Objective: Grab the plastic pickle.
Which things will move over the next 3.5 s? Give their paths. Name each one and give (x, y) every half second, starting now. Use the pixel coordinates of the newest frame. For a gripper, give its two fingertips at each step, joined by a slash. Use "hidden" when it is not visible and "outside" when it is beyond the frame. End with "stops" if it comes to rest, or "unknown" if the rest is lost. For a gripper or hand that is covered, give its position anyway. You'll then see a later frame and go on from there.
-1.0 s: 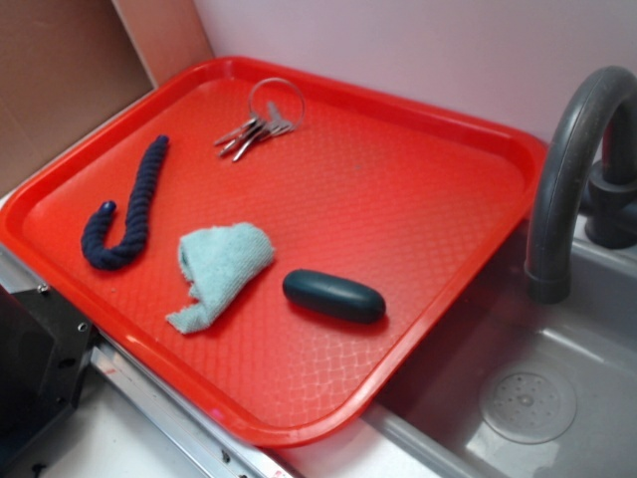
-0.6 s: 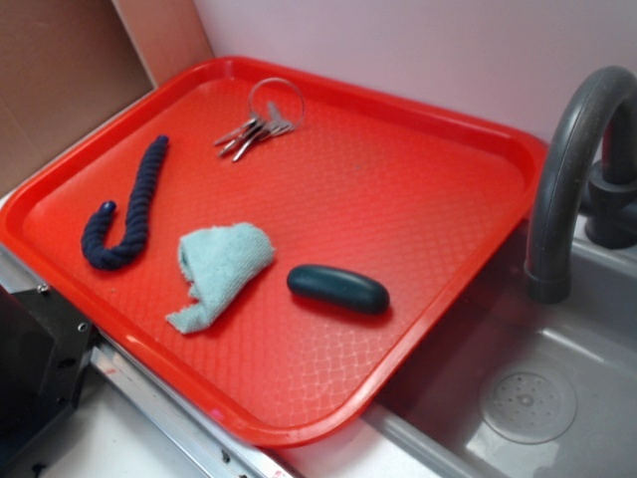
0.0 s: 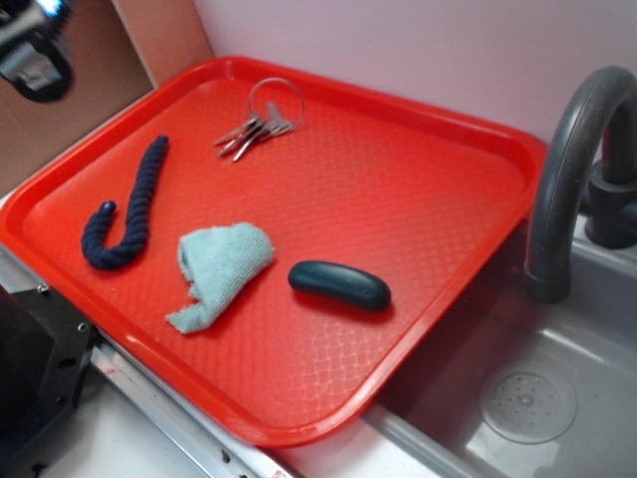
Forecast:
dark green plastic pickle: (340, 285) (337, 291) (337, 290) (336, 294) (344, 288) (348, 283) (297, 215) (216, 99)
black robot gripper: (50, 90)/(56, 14) (180, 163)/(221, 89) (265, 233)/(304, 166) (299, 294)/(339, 224) (329, 325)/(364, 269) (343, 311)/(358, 273) (307, 244)/(307, 204) (244, 125)/(229, 90)

